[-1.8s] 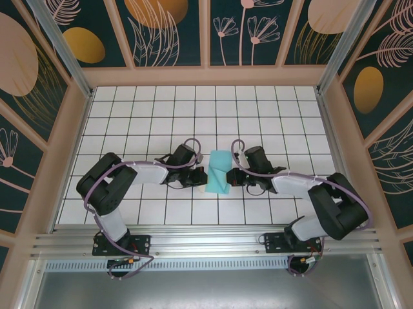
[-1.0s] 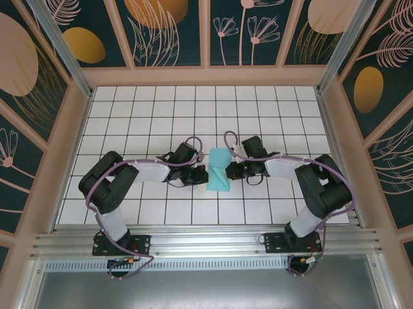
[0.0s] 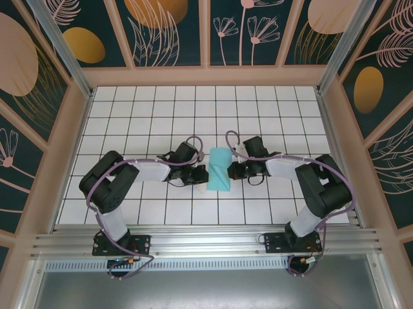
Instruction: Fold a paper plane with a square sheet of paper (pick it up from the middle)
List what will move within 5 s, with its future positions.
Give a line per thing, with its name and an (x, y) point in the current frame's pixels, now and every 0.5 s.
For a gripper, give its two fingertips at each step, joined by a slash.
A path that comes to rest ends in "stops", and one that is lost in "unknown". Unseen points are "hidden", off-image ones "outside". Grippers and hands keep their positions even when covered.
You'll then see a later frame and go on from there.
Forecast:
robot's left gripper: (207, 180)/(208, 180) (207, 180)/(207, 180) (212, 159)/(214, 158) (219, 161)/(221, 160) (217, 167)/(220, 165) (216, 168)/(220, 167) stops
robot's right gripper: (228, 174)/(229, 174) (229, 175)/(229, 174) (228, 174)/(229, 174) (228, 174)/(228, 174) (228, 174)/(228, 174) (228, 174)/(228, 174) (227, 174)/(230, 174) (223, 170)/(223, 170) (217, 182)/(218, 182) (221, 184)/(221, 184) (224, 186)/(224, 186)

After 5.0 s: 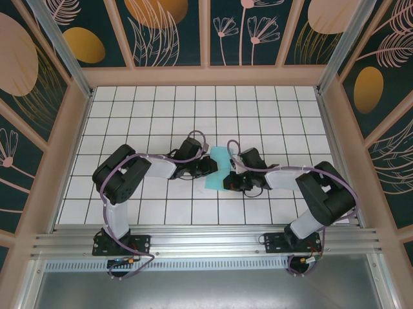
robot's left gripper: (215, 170)/(217, 169) (216, 170)/(217, 169) (216, 170)/(217, 169) (216, 170)/(217, 169) (216, 170)/(217, 169) (216, 170)/(217, 169) (216, 170)/(217, 169) (210, 167)/(217, 165) (207, 166)/(214, 164) (204, 173)/(207, 173) (208, 178)/(210, 177)
robot's right gripper: (224, 186)/(224, 186) (228, 189)/(228, 190) (223, 181)/(223, 181) (218, 178)/(218, 178) (218, 179)/(219, 179) (220, 181)/(220, 181) (227, 188)/(228, 189) (224, 171)/(227, 172) (223, 184)/(223, 184) (219, 181)/(219, 181) (218, 180)/(218, 180)

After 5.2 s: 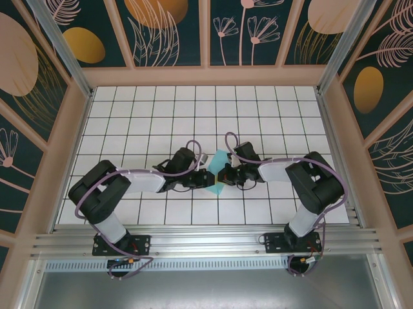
robot's left gripper: (213, 182)/(216, 182) (220, 188)/(222, 188) (220, 189)/(221, 189) (220, 185)/(223, 185) (214, 166)/(217, 165) (217, 165)/(219, 165) (217, 170)/(219, 169) (217, 171)/(218, 170) (216, 172)/(218, 172) (215, 172)/(216, 172) (214, 170)/(215, 169)
robot's right gripper: (218, 180)/(218, 180) (218, 179)/(218, 179) (218, 178)/(219, 178) (224, 171)/(225, 171) (223, 186)/(224, 186) (218, 190)/(218, 190) stops

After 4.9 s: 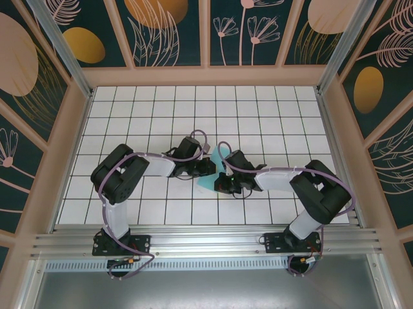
light blue folded paper: (215, 169) (215, 169) (215, 169) (216, 168) (216, 168) (216, 169) (216, 169) (215, 169) (214, 169) (213, 168) (225, 157)
robot's left gripper: (214, 171)/(216, 170) (211, 165)/(213, 164) (203, 153)/(205, 152) (203, 145)/(205, 144) (212, 162)/(214, 161) (213, 164)/(215, 163) (211, 165)/(213, 165) (211, 166)/(213, 166) (210, 166)/(212, 165) (207, 160)/(211, 159) (184, 146)/(190, 145)
robot's right gripper: (216, 189)/(217, 189) (216, 189)/(217, 189) (216, 189)/(217, 189) (221, 170)/(224, 171) (225, 177)/(231, 180) (223, 176)/(228, 179) (221, 174)/(226, 177) (219, 172)/(224, 175) (219, 175)/(223, 177) (219, 175)/(219, 175) (227, 158)/(227, 158)

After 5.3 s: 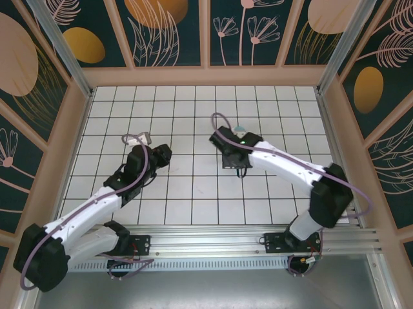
light blue folded paper: (239, 151) (214, 170) stops
robot's left gripper: (162, 150)/(168, 147) (133, 154)/(139, 150) (156, 159)/(160, 157) (197, 151)/(198, 150) (202, 162)/(203, 162) (203, 163)/(203, 163) (203, 163)/(204, 163) (205, 162)/(206, 162) (206, 162)/(208, 162) (202, 160)/(208, 160) (204, 180)/(216, 188)
robot's right gripper: (237, 160)/(237, 160) (207, 177)/(210, 176) (203, 164)/(206, 165) (206, 176)/(206, 177) (205, 188)/(206, 188) (205, 191)/(205, 191) (208, 193)/(209, 193) (223, 171)/(229, 174) (221, 169)/(225, 171) (220, 167)/(221, 168) (219, 167)/(220, 167)

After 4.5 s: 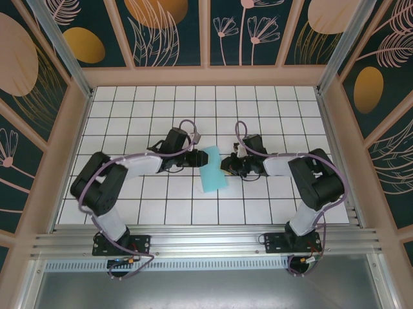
robot's left gripper: (202, 160)/(208, 160) (203, 180)/(215, 188) (214, 179)/(227, 190) (213, 180)/(215, 181) (212, 182)/(212, 182) (209, 185)/(209, 185) (208, 185)/(209, 185) (203, 184)/(204, 185) (202, 184)/(202, 184) stops
robot's right gripper: (220, 167)/(222, 168) (219, 167)/(220, 167) (219, 167)/(220, 167) (219, 168)/(220, 168) (220, 163)/(224, 166) (211, 154)/(213, 154) (210, 164)/(212, 164) stops

